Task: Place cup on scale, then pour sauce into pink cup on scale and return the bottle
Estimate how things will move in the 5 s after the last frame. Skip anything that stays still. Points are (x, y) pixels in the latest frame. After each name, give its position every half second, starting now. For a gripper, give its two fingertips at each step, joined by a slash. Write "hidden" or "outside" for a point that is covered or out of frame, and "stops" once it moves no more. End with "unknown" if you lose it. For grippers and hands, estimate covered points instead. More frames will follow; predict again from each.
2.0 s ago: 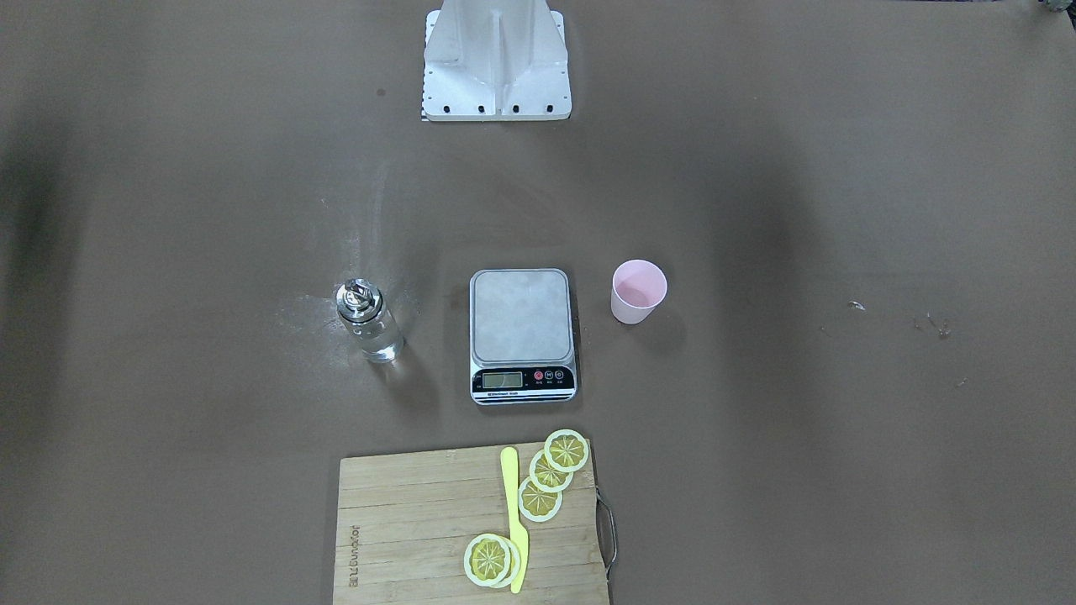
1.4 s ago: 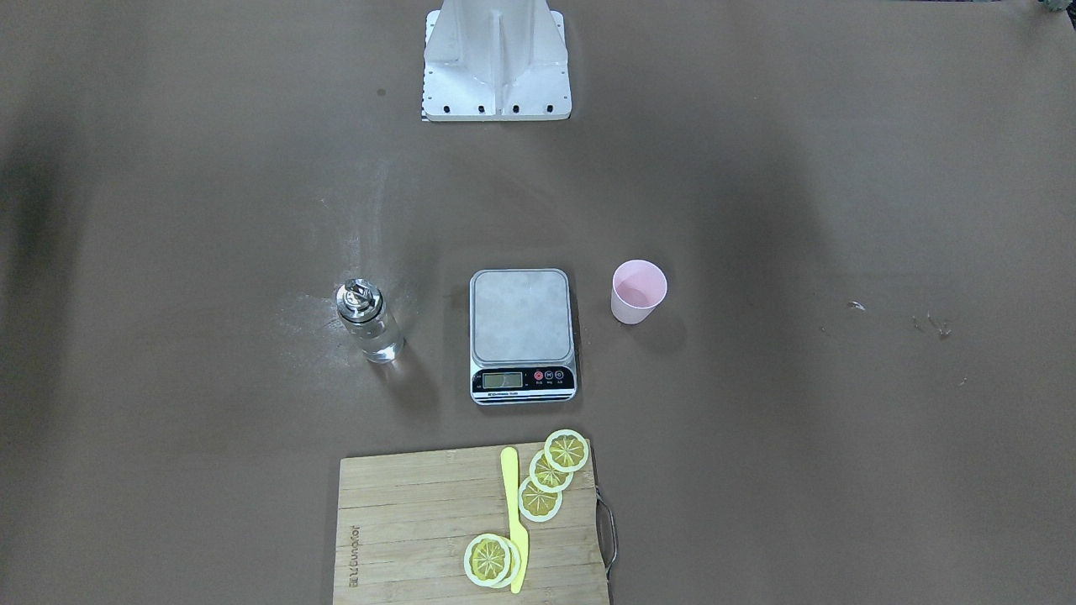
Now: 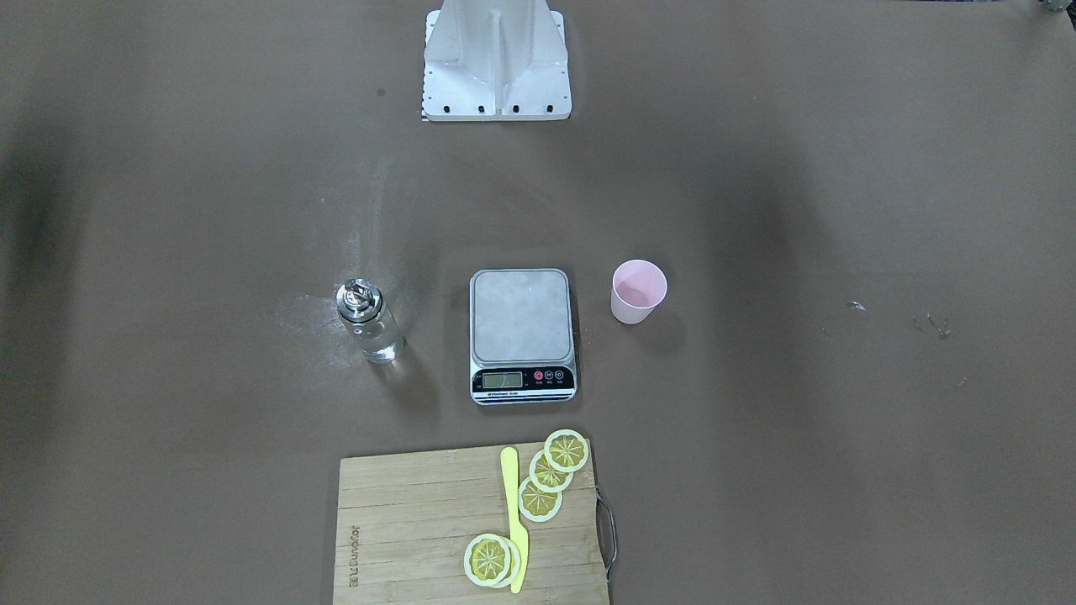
robot's left gripper: outside outside/(1074, 276) (988, 289)/(924, 278) (848, 285)/(786, 277) (751, 270)/(692, 262) (710, 271)/(654, 264) (705, 287)/(649, 280) (697, 288)/(643, 281) (685, 286)/(635, 279) (674, 288)/(647, 284) (661, 288)/(660, 287)

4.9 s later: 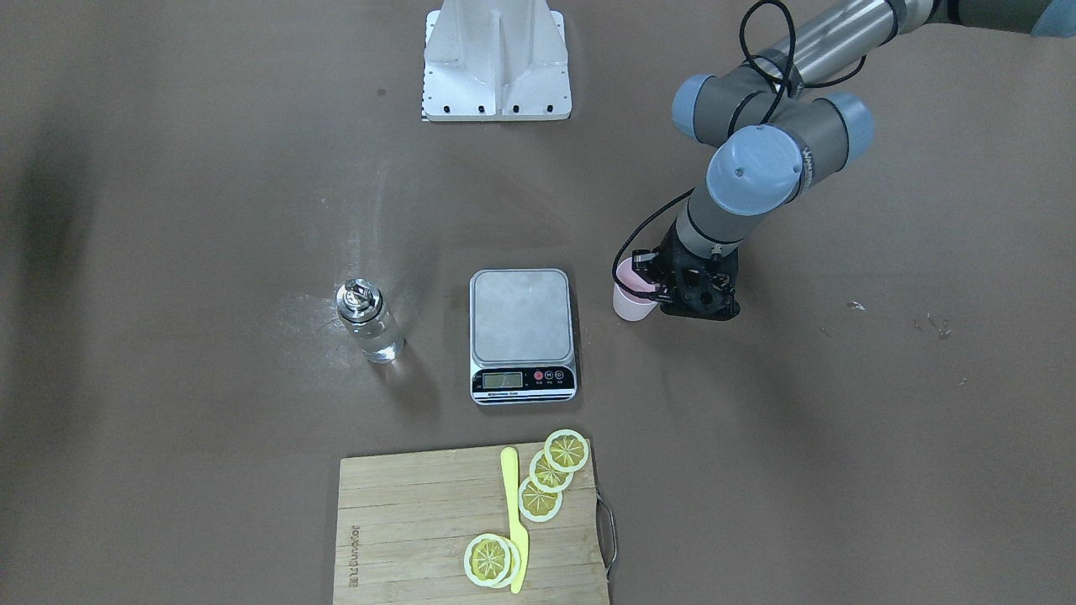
pink cup: (637, 289) (625, 288) (612, 287) (567, 296) (531, 301) (524, 298) stops
robot's left gripper: (662, 288)/(659, 287) (655, 285)/(653, 285) (638, 287)/(636, 287) (594, 288)/(592, 287) (563, 304)/(561, 304) (554, 297)/(552, 297) (548, 293)/(546, 293) (548, 295)/(540, 294) (570, 300)/(526, 292) (666, 301)/(599, 288) (828, 312)/(758, 297)

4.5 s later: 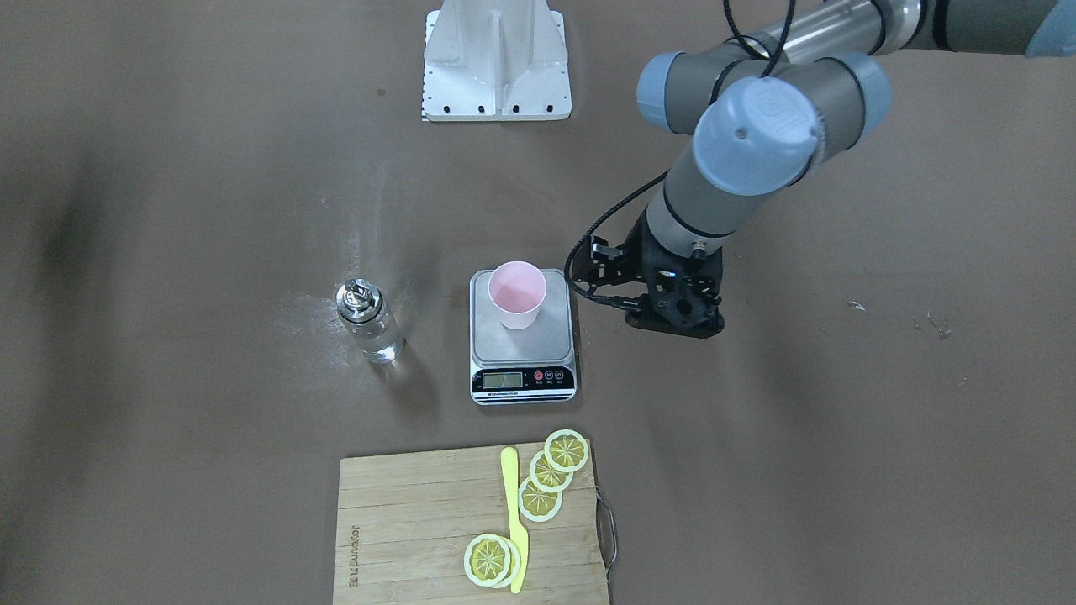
robot's left gripper: (655, 300)/(588, 288) (812, 311)/(743, 296) (977, 309)/(904, 295) (1065, 299)/(990, 286) outside/(1016, 283) outside/(1018, 283) outside/(1022, 283) outside/(1024, 283) outside/(1029, 283) outside/(1033, 283) outside/(1040, 283)
robot's right gripper: outside outside (103, 287)/(32, 315) (176, 278)/(109, 307) (240, 258)/(177, 291) (313, 250)/(254, 283) (352, 245)/(295, 278) (366, 246)/(309, 277) (370, 254)/(314, 285) (370, 264)/(313, 295) (383, 271)/(325, 302)

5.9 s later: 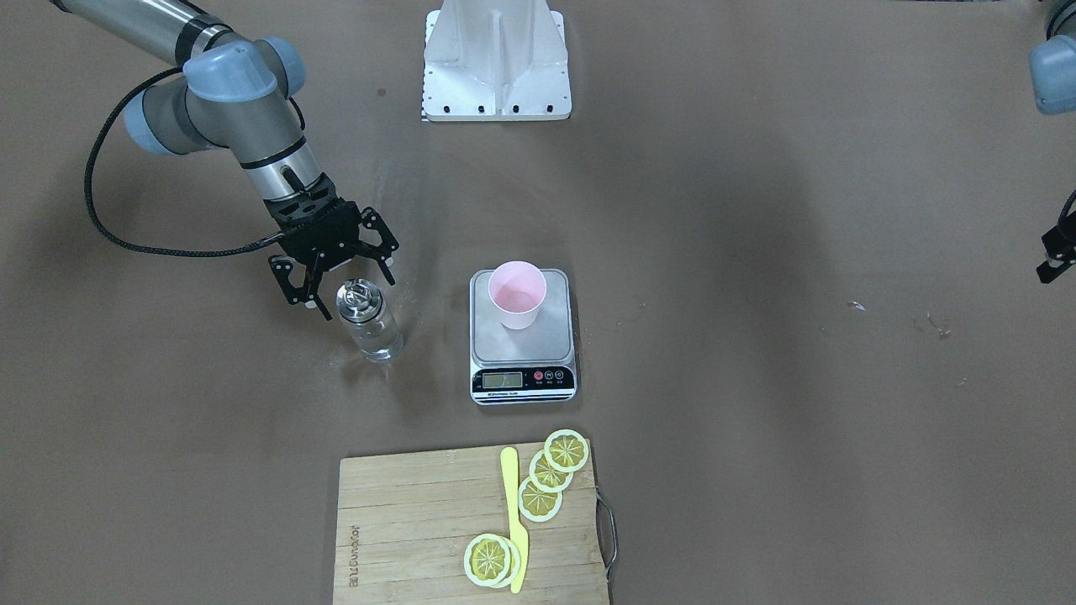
glass bottle with metal spout: (370, 323) (370, 323) (370, 323) (370, 323) (370, 323) (369, 324) (367, 327) (364, 329) (370, 306) (378, 278) (386, 249)
robot's right gripper: (389, 284)/(332, 316) (392, 290)/(335, 323) (395, 295)/(337, 328) (395, 300)/(336, 332) (402, 306)/(343, 338) (399, 311)/(347, 340) (394, 318)/(352, 341) (388, 325)/(346, 347) (393, 310)/(348, 331) (391, 281)/(343, 299) (414, 253)/(368, 268)

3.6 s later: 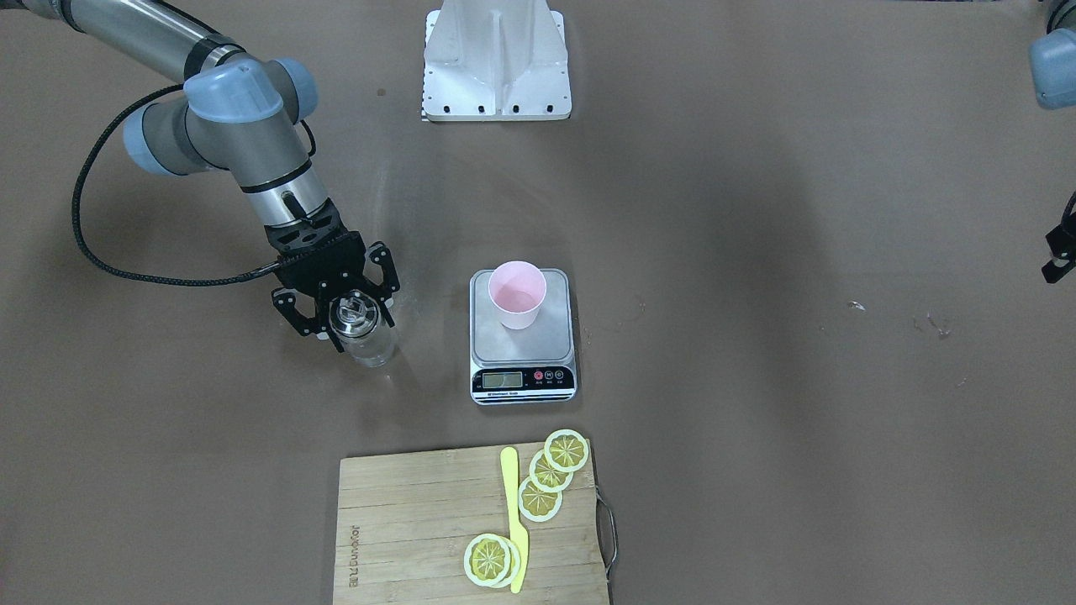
glass bottle with metal spout: (363, 329) (371, 301) (380, 272) (389, 246) (406, 242) (409, 250) (412, 258) (409, 264) (405, 269) (401, 274) (387, 279)
robot's right gripper: (388, 325)/(345, 347) (393, 304)/(347, 325) (394, 275)/(346, 292) (418, 249)/(372, 263) (440, 244)/(398, 256) (438, 250)/(399, 262) (439, 259)/(404, 274) (423, 275)/(394, 292) (416, 281)/(392, 298) (423, 273)/(404, 288) (406, 280)/(389, 294)

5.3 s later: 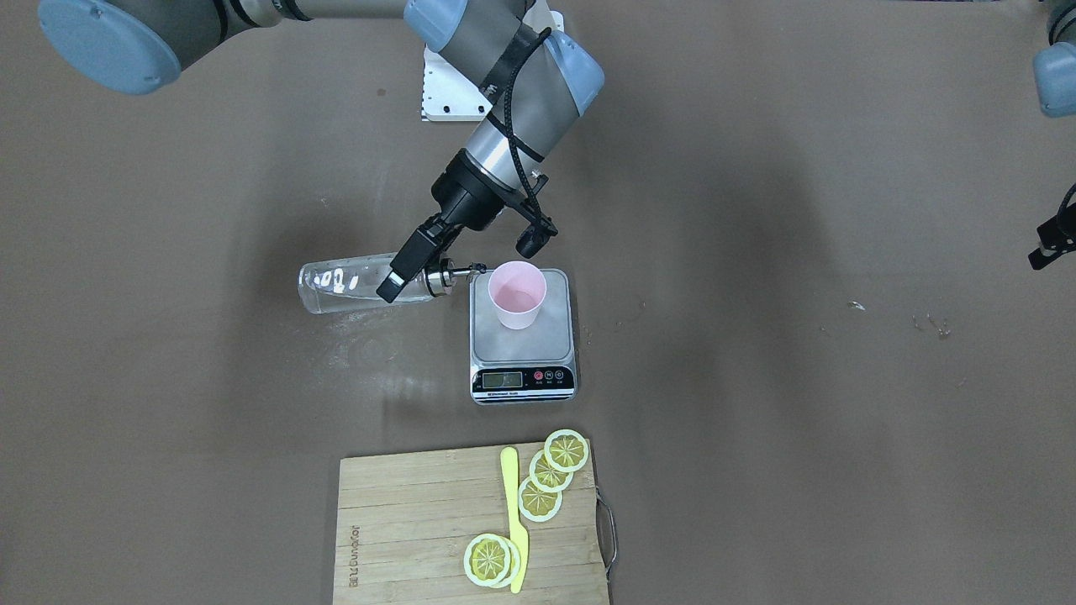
glass bottle with metal spout: (380, 282) (379, 277) (380, 273) (385, 269) (381, 267) (378, 265) (377, 263) (381, 262) (406, 280) (425, 297) (381, 312)
robot's right gripper: (400, 284)/(383, 297) (400, 283)/(385, 295) (400, 275)/(387, 286) (401, 273)/(390, 283) (394, 273)/(384, 282) (393, 271)/(384, 280) (391, 270)/(383, 278) (395, 269)/(385, 276) (428, 278)/(412, 282) (450, 300)/(426, 308) (423, 323)/(387, 337)

